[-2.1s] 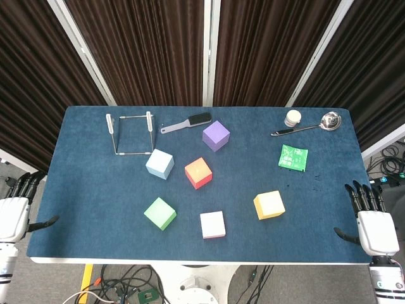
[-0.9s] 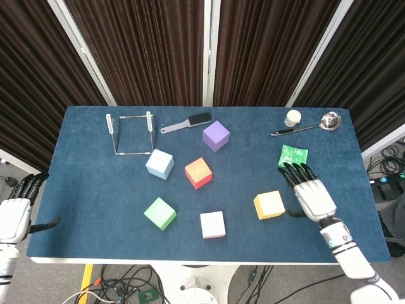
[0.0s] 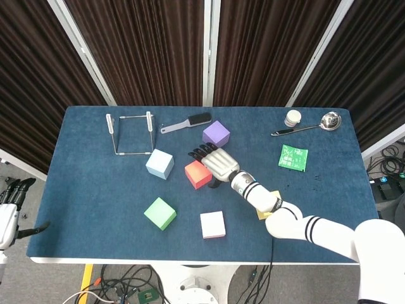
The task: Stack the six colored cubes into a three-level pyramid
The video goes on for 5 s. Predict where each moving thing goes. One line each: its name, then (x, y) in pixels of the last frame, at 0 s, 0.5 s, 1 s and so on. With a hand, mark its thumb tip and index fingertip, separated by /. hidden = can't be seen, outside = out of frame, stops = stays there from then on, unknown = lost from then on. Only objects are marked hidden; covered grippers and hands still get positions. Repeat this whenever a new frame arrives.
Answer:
red cube: (199, 173) (199, 174) (204, 173) (212, 175) (219, 179) (216, 179) stops
left robot hand: (49, 223)/(35, 179) (48, 222)/(34, 180) (50, 223)/(36, 180) (50, 223)/(36, 180) (50, 223)/(35, 181) (49, 224)/(35, 182) (49, 224)/(36, 182) (50, 224)/(36, 181) (53, 223)/(39, 180) (57, 222)/(45, 179) (60, 222)/(49, 179)
right robot hand: (209, 186)/(188, 153) (204, 187)/(184, 156) (206, 183)/(190, 150) (212, 186)/(202, 151) (217, 189)/(212, 154) (213, 189)/(208, 154) (213, 190)/(206, 155) (217, 189)/(210, 153) (238, 197)/(229, 158) (265, 216)/(249, 180) (273, 217)/(257, 182)

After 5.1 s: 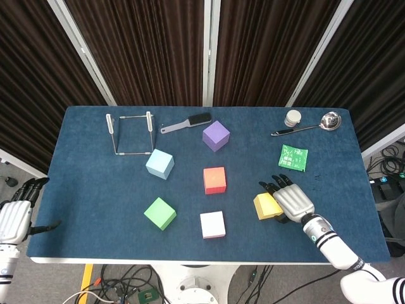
yellow cube: (269, 205) (268, 201) (257, 181) (244, 177) (238, 178) stops
left robot hand: (61, 222)/(49, 179) (61, 221)/(49, 177) (61, 221)/(49, 178) (59, 222)/(47, 180) (57, 223)/(45, 181) (56, 224)/(43, 182) (55, 225)/(42, 183) (54, 226)/(41, 184) (59, 227)/(47, 184) (82, 228)/(74, 184) (121, 229)/(117, 185)
right robot hand: (275, 217)/(259, 182) (271, 210)/(258, 176) (261, 191)/(251, 156) (247, 186)/(236, 152) (240, 187)/(229, 154) (238, 187)/(227, 154) (237, 187)/(227, 154) (237, 190)/(226, 155) (242, 190)/(231, 150) (259, 181)/(254, 136) (287, 170)/(292, 121)

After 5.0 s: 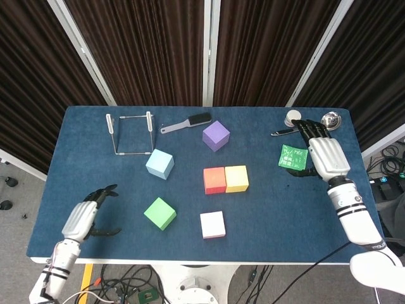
left robot hand: (121, 229)/(117, 185) (152, 231)/(146, 189) (160, 230)/(155, 189) (164, 228)/(161, 188) (167, 227)/(163, 187) (169, 227)/(165, 187) (168, 225)/(166, 186) (162, 223)/(169, 184) (154, 221)/(163, 183) (150, 220)/(156, 181) (153, 219)/(156, 180)
right robot hand: (287, 170)/(292, 121) (292, 171)/(298, 123) (295, 173)/(302, 125) (297, 175)/(304, 127) (296, 176)/(304, 129) (296, 178)/(303, 131) (299, 178)/(307, 131) (304, 177)/(313, 130) (303, 178)/(312, 131) (303, 178)/(312, 132) (306, 179)/(315, 133)

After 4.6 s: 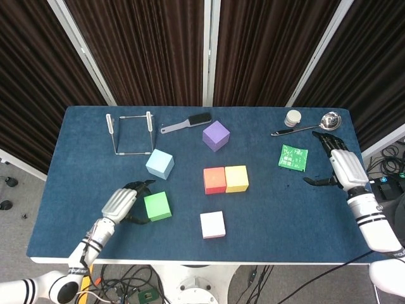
green cube: (158, 206) (159, 206) (160, 206) (159, 206) (160, 205) (162, 203) (173, 197) (183, 191) (185, 186) (185, 184) (190, 185)
left robot hand: (150, 220)/(156, 181) (154, 219)/(156, 180) (156, 219)/(154, 179) (158, 220)/(156, 181) (160, 218)/(156, 179) (163, 214)/(161, 177) (172, 208)/(178, 173) (182, 201)/(188, 168) (184, 196)/(190, 164) (185, 194)/(191, 161) (189, 194)/(196, 163)
right robot hand: (303, 179)/(312, 132) (306, 179)/(316, 133) (308, 180)/(318, 134) (308, 181)/(318, 135) (312, 181)/(323, 135) (316, 182)/(328, 135) (321, 182)/(334, 135) (323, 183)/(337, 137) (325, 184)/(339, 138) (326, 183)/(340, 136) (332, 177)/(348, 132)

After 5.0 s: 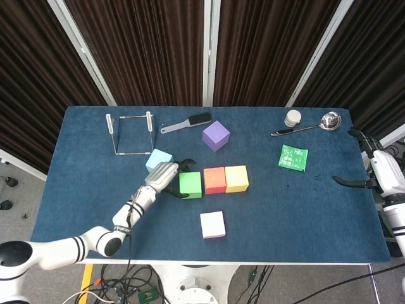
left robot hand: (189, 194)/(196, 163) (190, 193)/(198, 161) (191, 191)/(198, 160) (193, 190)/(199, 159) (194, 191)/(200, 159) (194, 191)/(200, 159) (194, 191)/(199, 158) (193, 191)/(199, 158) (195, 192)/(201, 158) (195, 192)/(200, 158) (185, 192)/(189, 157)

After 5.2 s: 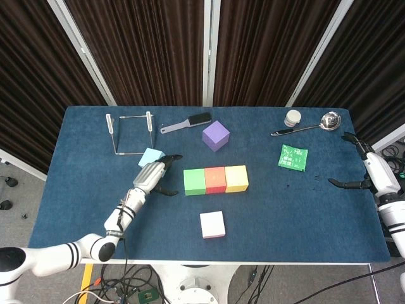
light blue cube: (152, 162) (152, 161) (143, 158) (141, 158) (138, 158) (129, 154) (126, 153) stops
left robot hand: (178, 192)/(183, 156) (184, 192)/(187, 156) (187, 190)/(190, 155) (183, 188)/(185, 153) (166, 183)/(165, 147) (144, 173)/(137, 137) (129, 169)/(128, 134) (117, 164)/(130, 132) (124, 166)/(142, 136) stops

